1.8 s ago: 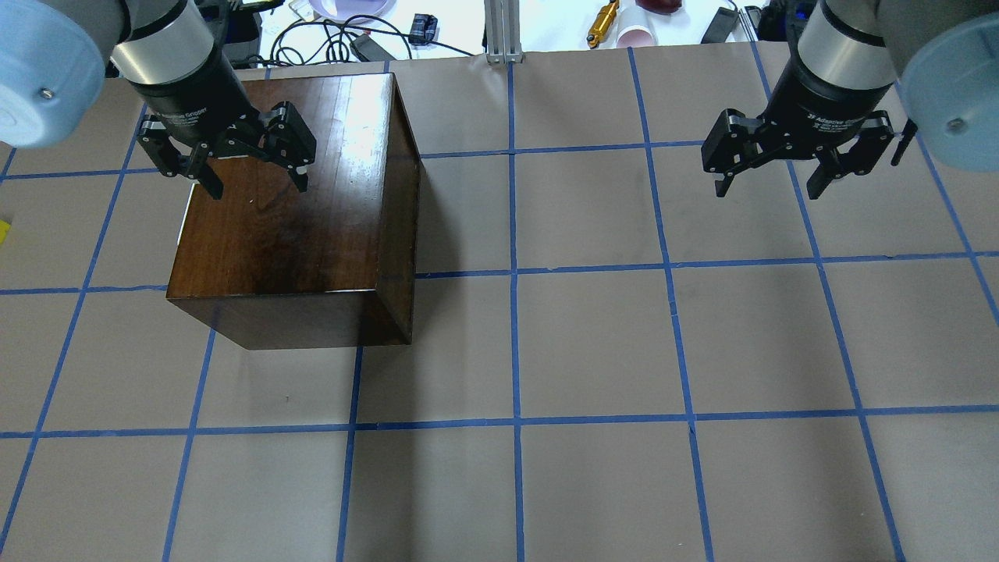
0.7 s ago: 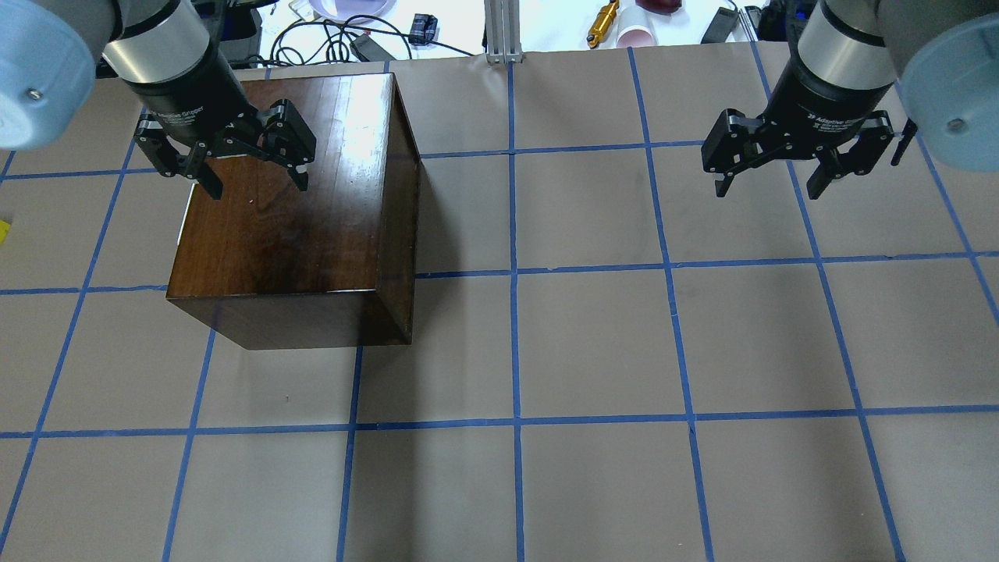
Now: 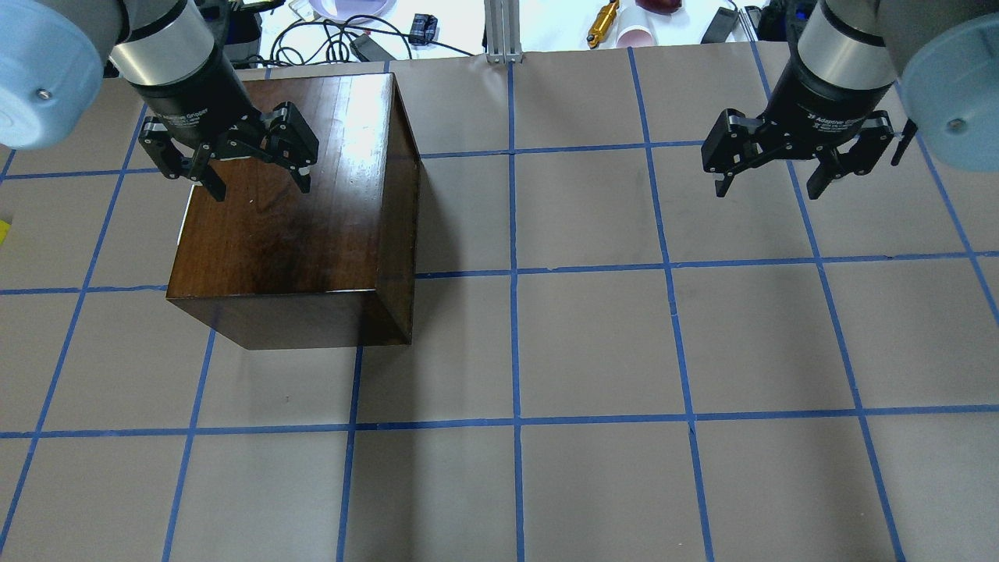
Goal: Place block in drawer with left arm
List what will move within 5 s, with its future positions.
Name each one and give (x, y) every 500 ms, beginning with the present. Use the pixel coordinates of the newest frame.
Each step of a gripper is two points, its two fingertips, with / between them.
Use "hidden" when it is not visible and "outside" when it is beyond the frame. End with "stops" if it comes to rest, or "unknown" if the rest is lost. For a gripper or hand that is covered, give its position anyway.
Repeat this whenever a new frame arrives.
robot's left gripper: (226, 197)/(306, 190) (228, 197)/(307, 189) (231, 196)/(309, 188) (219, 189)/(296, 180) (154, 164)/(228, 155) (76, 157)/(146, 146) (62, 176)/(123, 165) (83, 182)/(138, 171) (110, 183)/(160, 177) (132, 187)/(179, 180) (148, 198)/(193, 190)

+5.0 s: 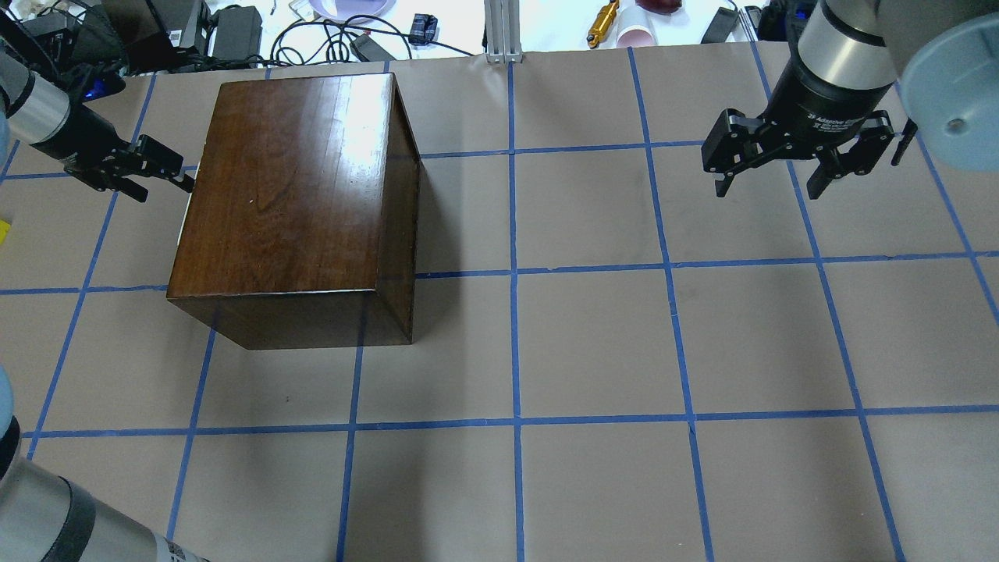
robot's left gripper: (148, 198)/(193, 190) (156, 209)/(200, 200) (161, 215)/(204, 205) (162, 217)/(205, 208) (156, 216)/(200, 207) (148, 216)/(193, 209) (142, 217)/(188, 211) (140, 217)/(186, 212) (137, 213)/(181, 212) (134, 207)/(177, 208) (130, 206)/(174, 207)

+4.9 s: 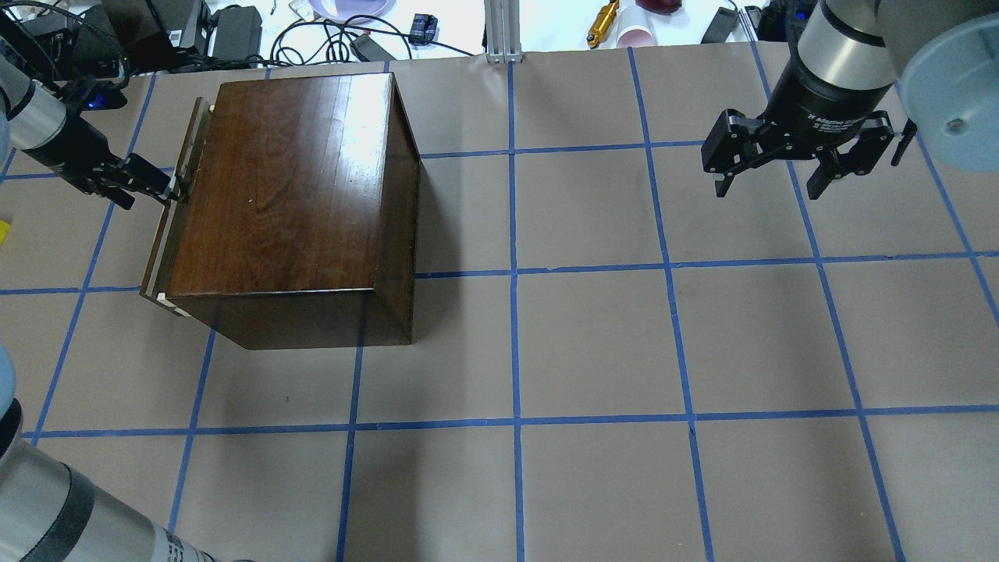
wooden drawer with metal handle: (251, 206) (242, 206) (232, 206) (225, 207) (217, 207) (210, 208) (204, 208) (199, 209) stops
robot's left gripper: (133, 207)/(176, 208) (122, 206)/(166, 208) (112, 205)/(155, 208) (105, 201)/(148, 205) (96, 202)/(139, 208) (90, 198)/(132, 205) (83, 200)/(125, 207) (79, 200)/(120, 208) (74, 200)/(115, 208) (71, 199)/(113, 207) (59, 192)/(102, 200)

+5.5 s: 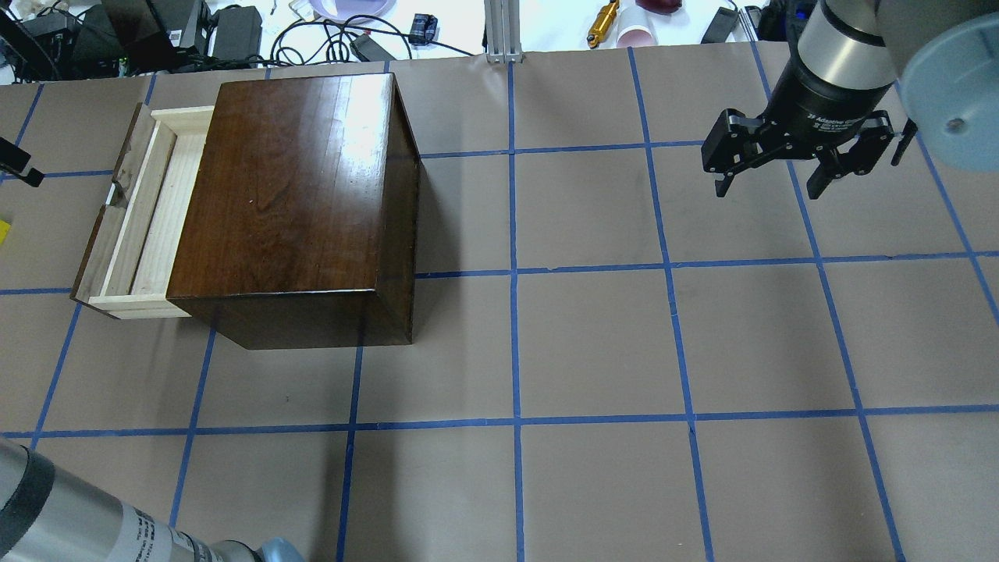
yellow block: (0, 231) (0, 231) (0, 231) (0, 231) (0, 231) (0, 231) hidden hidden hidden hidden (1, 119)
robot's left gripper: outside/(36, 181) outside outside outside outside outside outside outside outside outside outside

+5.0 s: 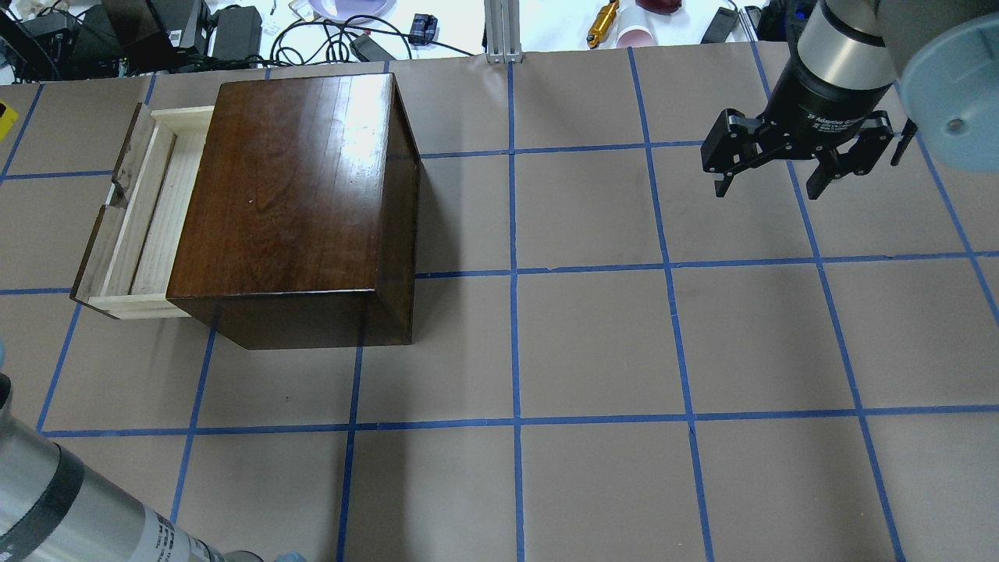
yellow block: (0, 119) (74, 138) (124, 167) (150, 182) (165, 186) (174, 192) stops
robot's left gripper: outside (68, 135)/(103, 134) (114, 171)/(147, 168) (140, 184)/(172, 182) (161, 186)/(191, 183) (162, 189)/(195, 184) (137, 177)/(188, 171) (110, 156)/(167, 147) (129, 129)/(197, 122) (210, 141)/(282, 133) (239, 170)/(314, 163)

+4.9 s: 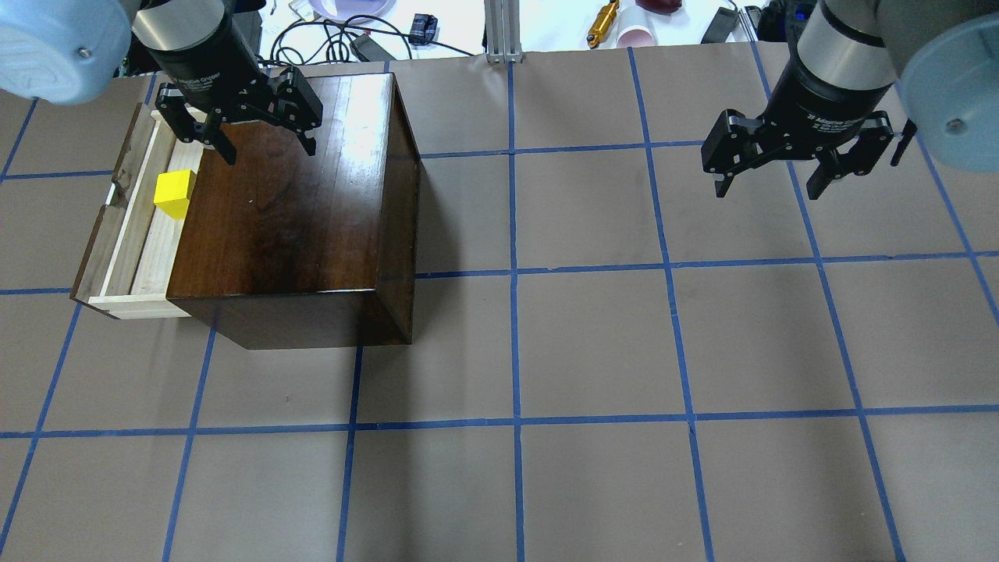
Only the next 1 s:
robot's left gripper: (238, 161)/(312, 153) (237, 193)/(313, 186) (236, 204)/(313, 197)

